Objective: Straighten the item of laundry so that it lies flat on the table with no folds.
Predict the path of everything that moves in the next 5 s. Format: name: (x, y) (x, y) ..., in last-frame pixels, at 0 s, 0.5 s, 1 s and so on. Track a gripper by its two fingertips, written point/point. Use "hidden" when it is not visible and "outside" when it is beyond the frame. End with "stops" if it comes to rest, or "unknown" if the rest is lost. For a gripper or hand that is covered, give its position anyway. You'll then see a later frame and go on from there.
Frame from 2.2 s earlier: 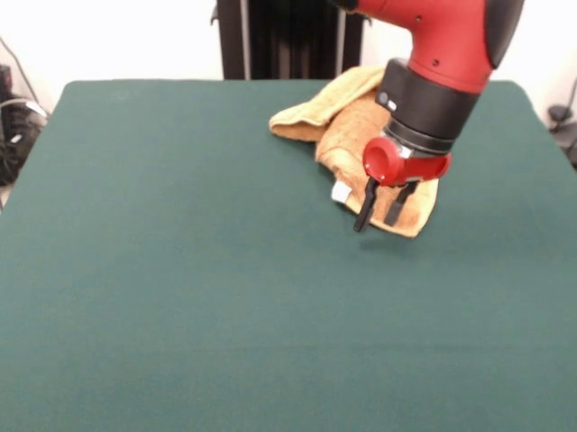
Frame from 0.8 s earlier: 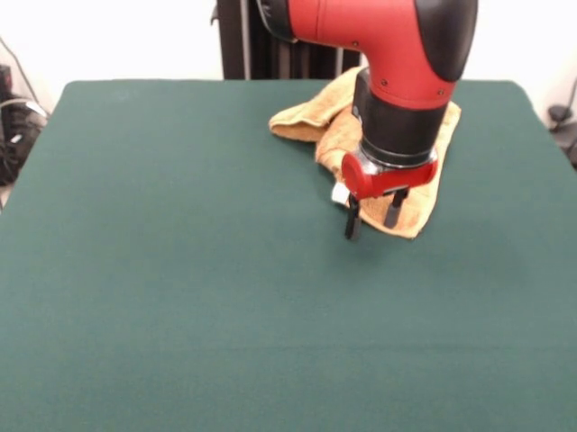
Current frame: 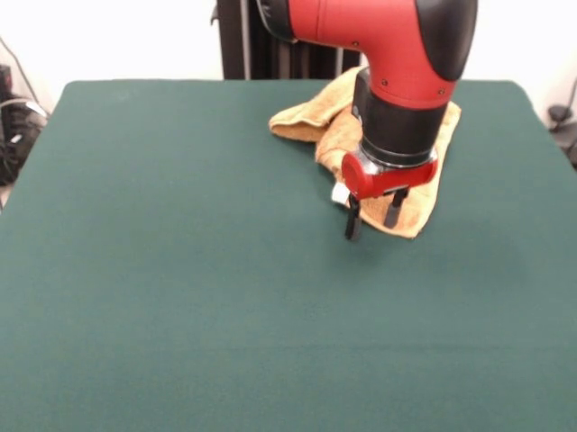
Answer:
gripper: (389, 232)/(360, 239) (392, 233)/(384, 235) (388, 234)/(388, 234) (388, 234)/(388, 234) (388, 235)/(386, 235) (395, 234)/(367, 241) stops

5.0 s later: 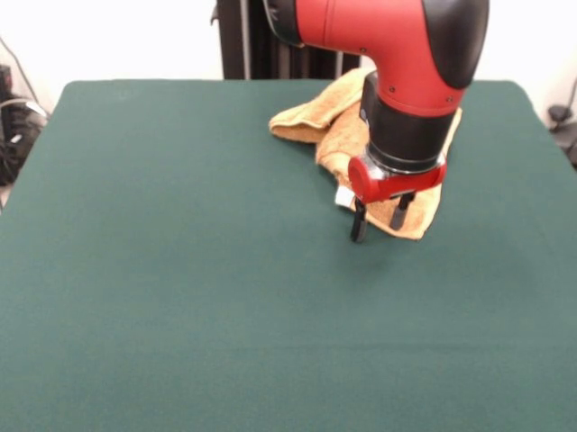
gripper: (394, 234)/(366, 241) (395, 235)/(366, 241) (392, 236)/(392, 236) stops

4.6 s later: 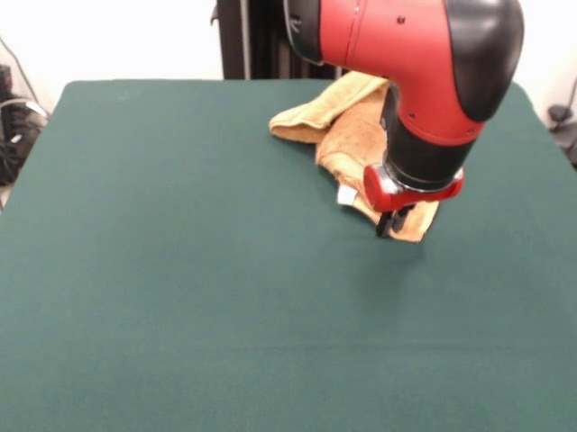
orange towel: (381, 147) (381, 147) (381, 148) (383, 153) (385, 161) (389, 172) (393, 177) (397, 182) (400, 188) (398, 200) (395, 208)
gripper: (391, 237)/(391, 237) (391, 237)/(391, 237) (392, 238)/(392, 238) (397, 245)/(397, 245) (405, 257)/(405, 257) (414, 266)/(414, 266) (427, 274)/(427, 274) (442, 253)/(442, 253) (457, 237)/(457, 237) (433, 279)/(433, 279) (410, 301)/(410, 301)

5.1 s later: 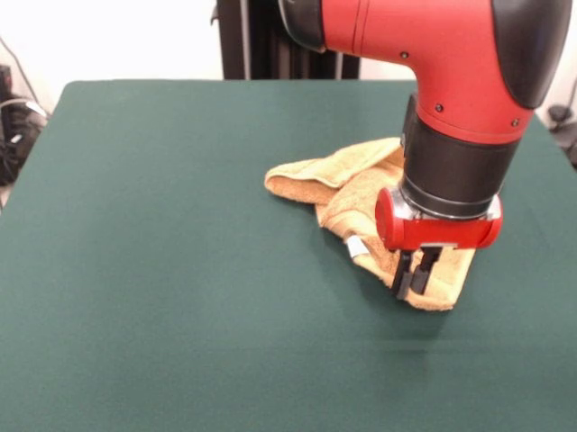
gripper: (410, 301)/(410, 301) (411, 303)/(411, 303) (415, 303)/(415, 303) (425, 301)/(425, 301) stops

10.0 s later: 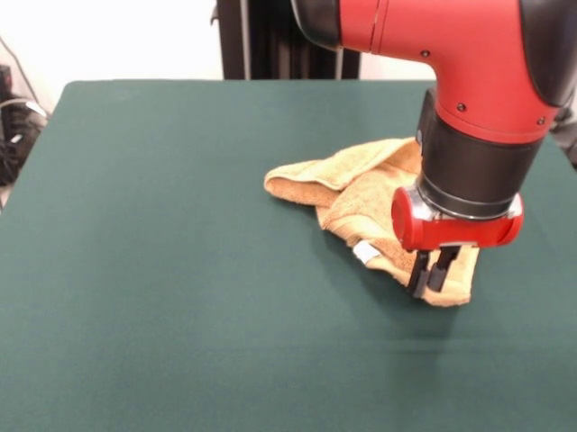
orange towel: (398, 209) (398, 209) (398, 209) (398, 210) (398, 211) (400, 228) stops
gripper: (427, 299)/(427, 299) (423, 299)/(423, 299) (420, 295)/(420, 295) (421, 294)/(421, 294) (424, 293)/(424, 293) (443, 291)/(401, 292) (443, 291)/(401, 292) (442, 290)/(400, 291) (430, 278)/(389, 278) (406, 269)/(365, 267) (374, 273)/(331, 268)

